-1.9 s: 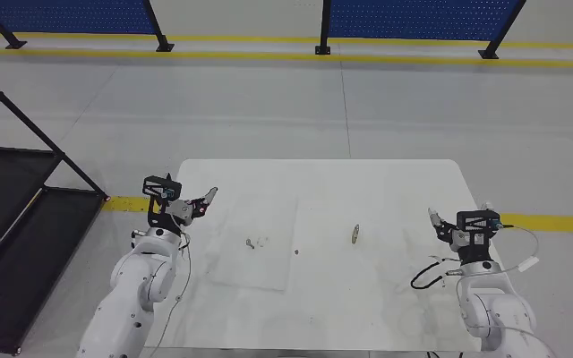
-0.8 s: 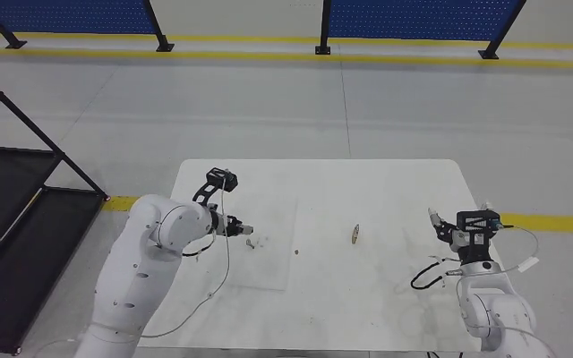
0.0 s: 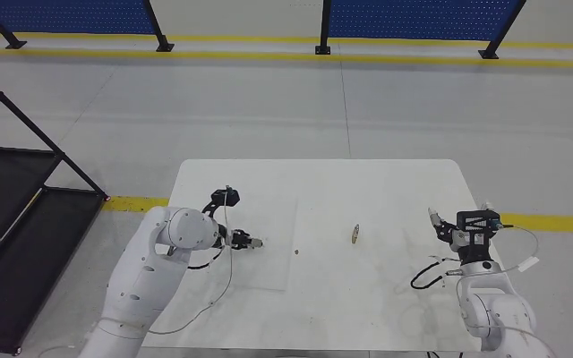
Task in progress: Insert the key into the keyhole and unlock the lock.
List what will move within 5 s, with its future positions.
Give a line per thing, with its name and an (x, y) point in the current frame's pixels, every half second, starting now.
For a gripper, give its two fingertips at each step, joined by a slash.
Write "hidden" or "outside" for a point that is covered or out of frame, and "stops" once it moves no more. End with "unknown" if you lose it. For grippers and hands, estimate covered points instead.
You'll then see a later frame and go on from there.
small silver key: (250, 243) (250, 243) (250, 243) (250, 244) (253, 242) (256, 225) (222, 218) (215, 217) stops
robot's left gripper: (222, 238)/(264, 243) (234, 242)/(255, 244) (242, 243)/(254, 244) (246, 242)/(253, 243) (250, 239)/(250, 239) (255, 223)/(255, 223) (217, 214)/(216, 214) stops
robot's right gripper: (426, 210)/(488, 206) (426, 210)/(488, 206) (426, 210)/(488, 206) (426, 210)/(488, 206) (426, 210)/(488, 206) (426, 210)/(488, 206) (426, 210)/(488, 206) (423, 210)/(484, 206) (367, 235)/(417, 210) (350, 241)/(397, 214) (342, 244)/(389, 224)

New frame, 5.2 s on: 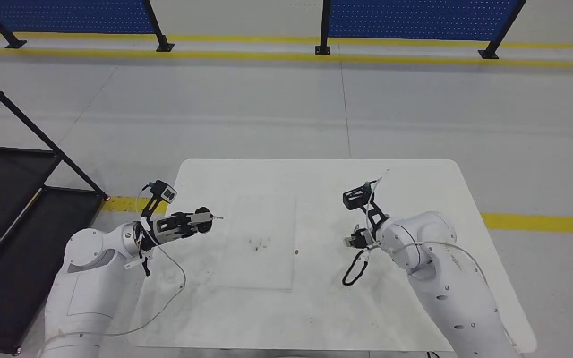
small silver key: (215, 217) (215, 217) (215, 217) (215, 217) (215, 217) (215, 217) (215, 217) (216, 217) (227, 220) (263, 234) (281, 240)
brass padlock: (355, 234) (355, 234) (355, 234) (355, 234) (355, 234) (343, 228) (324, 213) (318, 206) (316, 211) (312, 228) (311, 243)
robot's left gripper: (213, 215)/(213, 215) (213, 215)/(213, 215) (213, 215)/(213, 215) (213, 215)/(213, 215) (213, 215)/(213, 215) (213, 215)/(213, 215) (213, 215)/(213, 215) (213, 215)/(213, 215) (227, 217)/(227, 217) (263, 232)/(263, 232) (279, 238)/(279, 238)
robot's right gripper: (341, 244)/(388, 225) (327, 236)/(369, 232) (332, 229)/(378, 228) (330, 233)/(374, 232) (343, 234)/(360, 233) (337, 226)/(338, 226) (314, 209)/(314, 209) (312, 204)/(312, 204) (309, 207)/(309, 207) (305, 225)/(305, 225) (304, 239)/(304, 240)

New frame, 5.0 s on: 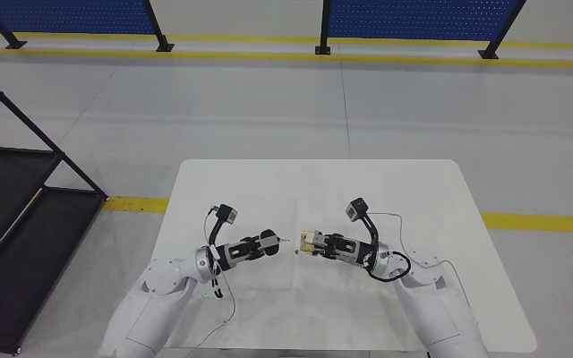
small silver key: (281, 240) (284, 243) (286, 244) (288, 243) (291, 244) (289, 242) (279, 237) (270, 229) (261, 216) (263, 222) (270, 231)
robot's left gripper: (279, 238)/(279, 238) (280, 240)/(280, 240) (283, 242)/(283, 242) (287, 242)/(287, 242) (289, 242)/(289, 242) (290, 242)/(290, 242) (275, 241)/(275, 241) (256, 221)/(256, 221) (260, 215)/(260, 216) (262, 221)/(262, 222) (269, 229)/(269, 229)

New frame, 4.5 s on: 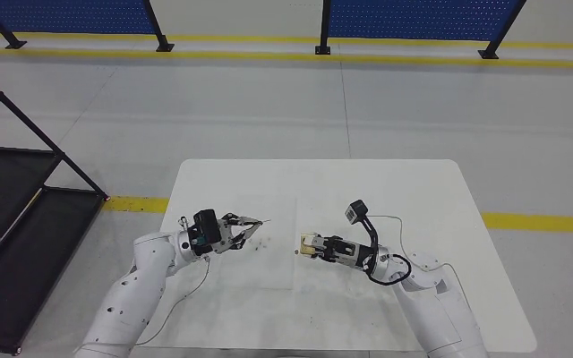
small silver key: (263, 222) (270, 231) (277, 240) (279, 246) (281, 251) (283, 256) (284, 258) (284, 257) (284, 255) (283, 253) (285, 249)
robot's left gripper: (262, 221)/(262, 222) (269, 229)/(269, 229) (276, 242)/(276, 242) (278, 246)/(278, 246) (280, 257)/(280, 257) (281, 258)/(281, 258) (283, 260)/(283, 260) (282, 259)/(282, 259) (283, 258)/(283, 258) (282, 254)/(282, 254) (283, 250)/(283, 250)
robot's right gripper: (303, 242)/(303, 242) (303, 242)/(303, 242) (303, 242)/(303, 242) (302, 242)/(301, 243) (301, 246)/(301, 247) (295, 250)/(295, 251) (295, 250)/(295, 251) (295, 250)/(295, 250) (294, 250)/(294, 250) (294, 245)/(294, 246) (294, 240)/(294, 240)

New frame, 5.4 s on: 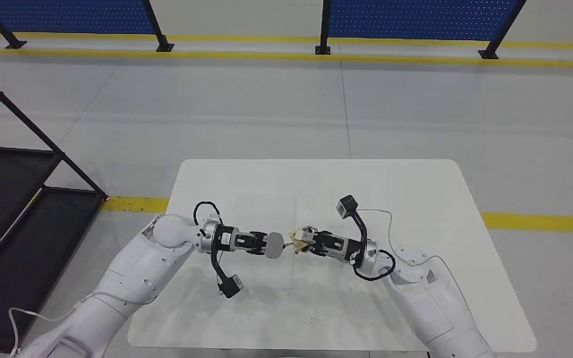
small silver key: (286, 246) (285, 245) (285, 244) (285, 248) (286, 245) (286, 239) (286, 236) stops
brass padlock: (302, 239) (303, 240) (303, 241) (302, 243) (303, 239) (306, 231) stops
robot's left gripper: (285, 247)/(285, 247) (284, 241)/(284, 241) (284, 245)/(284, 245) (284, 250)/(284, 250) (284, 247)/(284, 247) (284, 240)/(284, 240) (285, 237)/(285, 237) (284, 237)/(284, 237) (285, 235)/(285, 235) stops
robot's right gripper: (293, 237)/(293, 237) (294, 236)/(293, 236) (293, 238)/(293, 238) (291, 243)/(291, 244) (292, 240)/(292, 240) (295, 228)/(295, 228) stops

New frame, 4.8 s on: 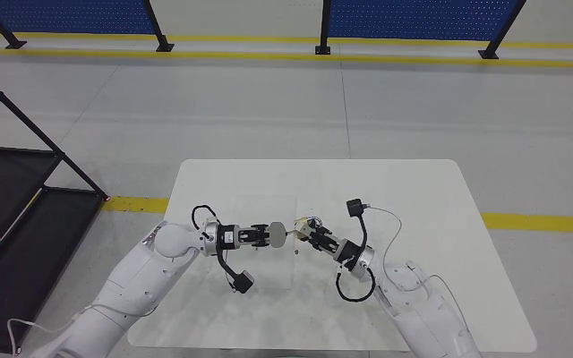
brass padlock: (306, 227) (306, 228) (305, 229) (304, 230) (302, 232) stops
robot's left gripper: (287, 235)/(287, 235) (288, 235)/(288, 235) (289, 234)/(289, 234) (288, 235)/(288, 235) (289, 237)/(289, 237) (289, 236)/(289, 236) (288, 234)/(288, 234) (289, 236)/(289, 236) (283, 234)/(282, 234) (263, 213)/(271, 249) (257, 199)/(264, 245)
robot's right gripper: (295, 225)/(296, 225) (295, 226)/(295, 226) (294, 226)/(294, 226) (293, 228)/(293, 228) (291, 231)/(291, 231) (290, 232)/(290, 232) (289, 235)/(289, 235) (288, 237)/(288, 237) (290, 235)/(290, 235) stops

